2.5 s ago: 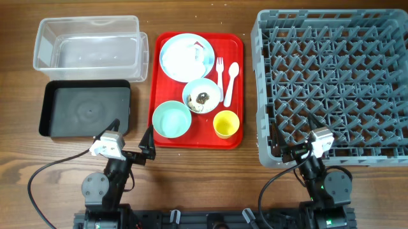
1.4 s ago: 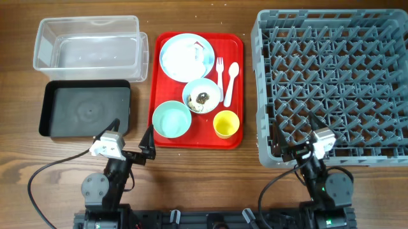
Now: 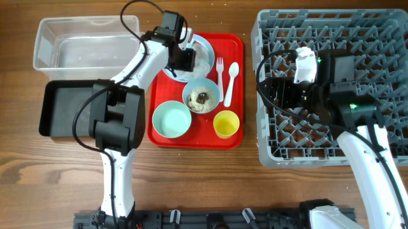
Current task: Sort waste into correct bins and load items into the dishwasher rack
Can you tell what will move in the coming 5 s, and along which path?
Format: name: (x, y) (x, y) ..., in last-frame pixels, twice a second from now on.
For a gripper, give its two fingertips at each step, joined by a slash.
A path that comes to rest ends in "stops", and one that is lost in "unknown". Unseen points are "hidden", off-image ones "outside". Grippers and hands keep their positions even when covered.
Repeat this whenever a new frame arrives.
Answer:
crumpled white napkin: (193, 61) (132, 21) (101, 45) (97, 53) stops
red and white wrapper: (198, 51) hidden (98, 47) stops
yellow cup: (226, 124) (226, 124) (226, 124) (226, 124) (224, 115) (219, 101) (219, 89) (227, 89) (247, 85) (259, 106) (271, 127)
robot's left gripper: (180, 63)/(194, 65) (142, 16)/(143, 16) (82, 42)/(109, 29) (156, 73)/(190, 70) (201, 122)/(225, 125) (222, 124)/(222, 124) (209, 93)/(209, 93) (215, 97)/(215, 96) (213, 97)/(216, 89) (172, 101)/(196, 95) (174, 100)/(198, 95)
robot's right gripper: (258, 87)/(287, 85) (258, 89)/(287, 88) (258, 90)/(287, 88) (274, 107)/(307, 105) (275, 113)/(308, 114) (260, 106)/(287, 105) (237, 97)/(244, 85) (216, 101)/(222, 89) (261, 94)/(272, 95) (287, 134)/(308, 140) (272, 119)/(300, 128)

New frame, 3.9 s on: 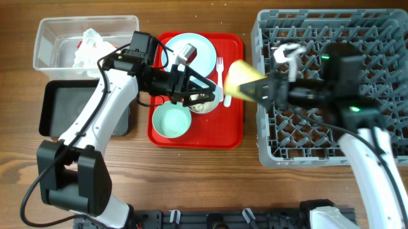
yellow cup: (244, 81) (256, 102) (268, 123) (280, 144) stops
light blue bowl: (201, 96) (201, 96) (201, 96) (201, 96) hidden (144, 83) (101, 100) (98, 95) (139, 95) (219, 112) (217, 113)
rice and food scraps: (201, 99) hidden hidden hidden hidden (146, 87) (92, 115) (94, 117) (94, 114) stops
robot's left gripper: (214, 97)/(214, 89) (174, 101)/(198, 95) (171, 100)/(195, 95) (208, 94)/(232, 107) (220, 109)/(223, 111) (169, 80)/(169, 80) (99, 88)/(99, 88) (80, 82)/(80, 82) (149, 83)/(149, 83) (227, 118)/(231, 120) (182, 107)/(198, 106)
robot's right gripper: (237, 90)/(244, 84) (295, 132)/(316, 140) (273, 134)/(301, 142) (273, 110)/(301, 118) (273, 109)/(301, 117) (273, 108)/(301, 116) (273, 107)/(301, 114) (273, 108)/(301, 115) (273, 108)/(301, 114) (273, 107)/(301, 113) (263, 100)/(290, 104)

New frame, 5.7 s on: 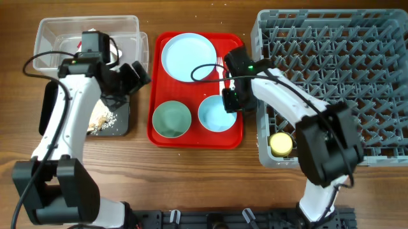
light blue bowl: (217, 113) (268, 62) (293, 19) (288, 34) (276, 54) stops
mint green bowl: (171, 119) (171, 119) (171, 119) (171, 119) (171, 119) (184, 112) (246, 76) (265, 81) (284, 87) hidden (284, 91)
robot's right gripper: (228, 109)/(237, 109) (307, 65)/(308, 65) (304, 14)/(304, 14) (284, 24)/(293, 17) (232, 45)/(256, 26) (182, 117)/(195, 118) (265, 83)/(265, 83) (326, 73)/(326, 73) (297, 75)/(308, 66) (238, 66)/(270, 48) (197, 75)/(211, 81)

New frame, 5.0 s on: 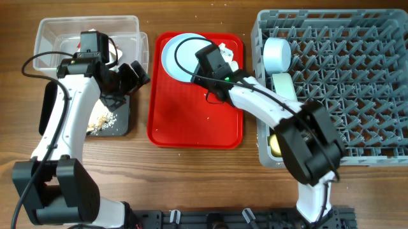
light blue plate: (189, 57) (191, 77) (232, 79) (315, 48) (310, 63) (315, 67) stops
white plastic fork: hidden hidden hidden (224, 74) (224, 74) (224, 74) (224, 74) (224, 74) (212, 82) (211, 82) (225, 87)
white plastic spoon: (234, 83) (234, 83) (234, 83) (234, 83) (234, 83) (234, 83) (233, 87) (233, 92) (227, 108) stops
robot's right gripper: (196, 73)/(211, 79) (214, 94)/(216, 94) (234, 75)/(234, 75) (356, 37)/(357, 37) (326, 44)/(334, 41) (279, 44)/(314, 39) (205, 72)/(223, 71) (217, 76)/(231, 76) (211, 95)/(218, 95) (201, 75)/(215, 72) (211, 88)/(212, 88)

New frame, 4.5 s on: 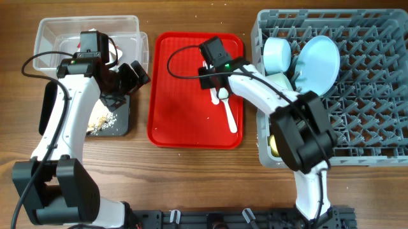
white plastic fork: (211, 82) (226, 88) (261, 101) (322, 128) (308, 125) stops
white plastic spoon: (228, 109) (228, 109) (228, 109) (228, 109) (228, 109) (242, 113) (276, 124) (311, 134) stops
robot's left gripper: (125, 100)/(149, 80) (125, 100)/(149, 80) (125, 100)/(149, 81) (125, 100)/(149, 80) (125, 100)/(149, 80) (125, 100)/(149, 80) (125, 100)/(149, 80) (125, 100)/(149, 81) (125, 100)/(149, 80) (125, 100)/(149, 80) (124, 74)/(157, 68)
robot's right gripper: (202, 77)/(214, 75) (211, 90)/(212, 90) (260, 98)/(261, 98) (321, 115)/(322, 116) (253, 91)/(274, 92) (215, 111)/(227, 106) (305, 76)/(307, 77) (313, 96)/(330, 110) (292, 109)/(330, 98) (276, 123)/(307, 114) (276, 123)/(308, 114)

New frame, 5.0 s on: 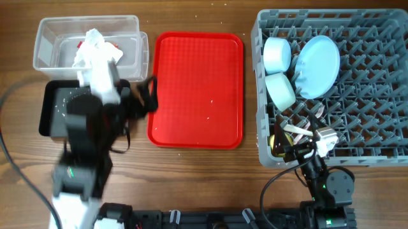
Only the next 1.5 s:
robot's left gripper: (124, 74)/(157, 68) (118, 122)/(147, 123) stops

